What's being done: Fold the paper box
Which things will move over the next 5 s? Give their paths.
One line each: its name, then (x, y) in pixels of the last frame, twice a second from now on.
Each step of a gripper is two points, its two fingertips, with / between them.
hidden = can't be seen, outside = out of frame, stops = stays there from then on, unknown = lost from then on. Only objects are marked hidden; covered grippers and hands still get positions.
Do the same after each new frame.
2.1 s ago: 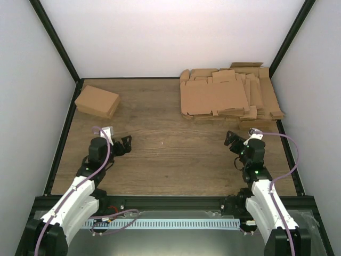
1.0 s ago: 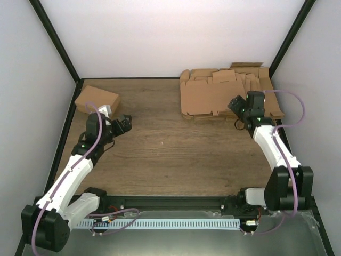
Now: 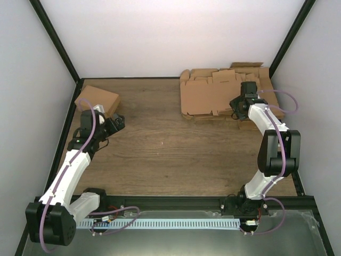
flat cardboard box blank: (214, 96) (214, 96) (214, 96) (212, 94) (205, 105) (186, 135) (186, 135) (186, 135) (185, 136) (182, 135) (182, 134)
flat cardboard box blank: (215, 98) (215, 98) (215, 98) (213, 96) (206, 106) (187, 136) (187, 136) (187, 136) (186, 137) (184, 135) (183, 135)
robot's left gripper: (108, 126)/(123, 117) (108, 126)/(123, 117) (107, 127)/(123, 118) (104, 125)/(120, 116) (104, 126)/(119, 117) (119, 137)/(132, 128) (138, 151)/(148, 145) (144, 155)/(153, 147) (150, 149)/(158, 142) (147, 139)/(152, 135) (146, 139)/(151, 136)
robot's right gripper: (235, 105)/(239, 112) (236, 106)/(239, 111) (237, 109)/(238, 111) (240, 104)/(240, 105) (232, 109)/(232, 109) (224, 129)/(228, 136) (216, 123)/(226, 128) (213, 115)/(228, 122) (208, 127)/(221, 133) (206, 132)/(219, 138) (207, 129)/(221, 134)

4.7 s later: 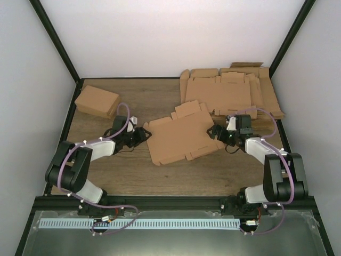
flat cardboard box blank: (182, 134) (182, 134) (182, 134) (183, 134) (184, 134) (184, 133) (183, 133) (182, 133) (179, 133) (170, 135) (170, 137)
robot's left gripper: (146, 137)/(151, 134) (147, 139)/(152, 136) (145, 140)/(152, 136) (147, 142)/(151, 139) (149, 141)/(152, 139) (151, 139)/(154, 137) (151, 136)/(153, 135) (151, 135)/(152, 135) (146, 135)/(147, 135) (134, 136)/(135, 135) (129, 146)/(139, 140)
robot's right gripper: (207, 131)/(221, 137) (207, 128)/(221, 133) (206, 129)/(220, 133) (205, 129)/(219, 133) (204, 128)/(218, 132) (203, 129)/(217, 133) (200, 130)/(214, 133) stops

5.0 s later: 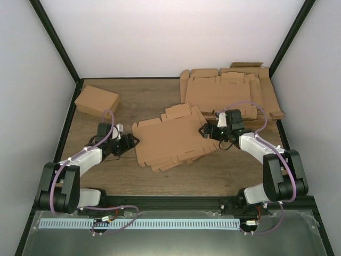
flat cardboard box blank: (170, 138) (170, 138) (170, 138) (169, 138) (168, 138) (162, 134) (156, 128) (148, 118) (117, 93) (105, 85) (130, 87)
flat cardboard box blank: (180, 139) (180, 139) (180, 139) (178, 140) (178, 140) (176, 139) (175, 138) (173, 136) (180, 105) (205, 94) (214, 94)
robot's left gripper: (129, 146)/(139, 140) (131, 148)/(140, 142) (134, 146)/(142, 140) (135, 145)/(143, 140) (138, 146)/(138, 146) (130, 140)/(130, 140) (127, 137)/(127, 137) (124, 133)/(124, 133) (101, 106)/(101, 106) (88, 105)/(88, 105) (112, 106)/(113, 106)
robot's right gripper: (199, 130)/(212, 133) (197, 130)/(210, 132) (193, 128)/(205, 130) (194, 130)/(205, 132) (192, 132)/(203, 134) (209, 125)/(221, 129) (203, 133)/(211, 137) (203, 133)/(203, 133) (204, 104)/(204, 104) (244, 79)/(251, 84) (227, 85)/(240, 91)

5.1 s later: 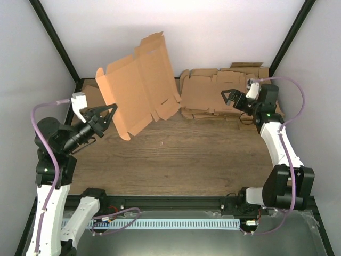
flat cardboard box blank: (139, 87) (165, 111) (162, 148) (163, 153) (163, 153) (160, 151) (161, 151) (160, 151) (160, 151) (162, 152) (164, 153)
robot's left gripper: (116, 105)/(116, 105) (126, 120)/(127, 120) (134, 144)/(134, 144) (134, 142)/(135, 142) (135, 142)/(136, 142) (129, 143)/(130, 143) (130, 145)/(131, 144) (130, 146)/(131, 146) (130, 146)/(131, 146) (133, 146)/(134, 146) (134, 145)/(136, 145)
robot's right gripper: (222, 92)/(236, 98) (218, 110)/(231, 115) (198, 133)/(211, 135) (193, 141)/(205, 143) (191, 148)/(200, 151) (189, 149)/(199, 152) (188, 152)/(196, 155) (188, 154)/(192, 156) (188, 153)/(191, 155) (186, 155)/(190, 156) (187, 157)/(190, 158)

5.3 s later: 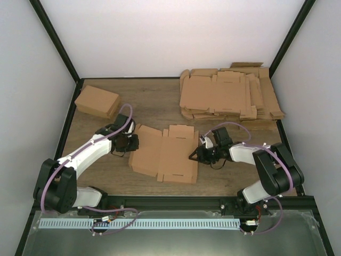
flat cardboard box blank: (165, 153) (164, 151) (163, 147) (152, 144) (152, 142) (157, 142) (163, 142) (166, 146) (165, 149) stops
robot's left gripper: (135, 146)/(136, 146) (135, 146)/(138, 145) (125, 135)/(138, 133) (110, 112)/(131, 108) (114, 117)/(131, 112) (118, 119)/(134, 114) (116, 116)/(133, 111) (111, 113)/(129, 108) (115, 115)/(132, 111) (128, 117)/(143, 115) (128, 114)/(144, 114)
robot's right gripper: (189, 158)/(194, 159) (190, 156)/(194, 157) (192, 149)/(193, 149) (175, 136)/(175, 135) (179, 132)/(180, 132) (177, 137)/(177, 137) (180, 121)/(180, 121) (171, 126)/(171, 126) (166, 130)/(166, 128) (165, 132)/(165, 130) (163, 142)/(165, 122)

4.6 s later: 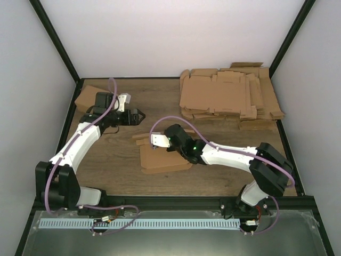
flat cardboard box blank: (165, 150) (166, 151) (167, 151) (167, 151) (167, 151) (164, 150) (160, 148) (156, 153) (153, 158) (152, 160) (154, 163)
robot's left gripper: (129, 116)/(144, 116) (127, 112)/(142, 112) (128, 112)/(144, 116) (141, 113)/(156, 122) (130, 114)/(147, 114) (126, 121)/(143, 118) (122, 112)/(140, 111) (134, 109)/(149, 118) (137, 115)/(148, 126) (141, 125)/(146, 130) (147, 131)/(147, 131)
robot's right gripper: (165, 133)/(165, 130) (162, 140)/(168, 119) (169, 148)/(185, 136) (183, 164)/(198, 165) (186, 170)/(195, 173) (182, 169)/(187, 172) (183, 163)/(183, 163) (180, 165)/(180, 165) (182, 167)/(183, 167) (182, 167)/(182, 167) (184, 167)/(185, 167)

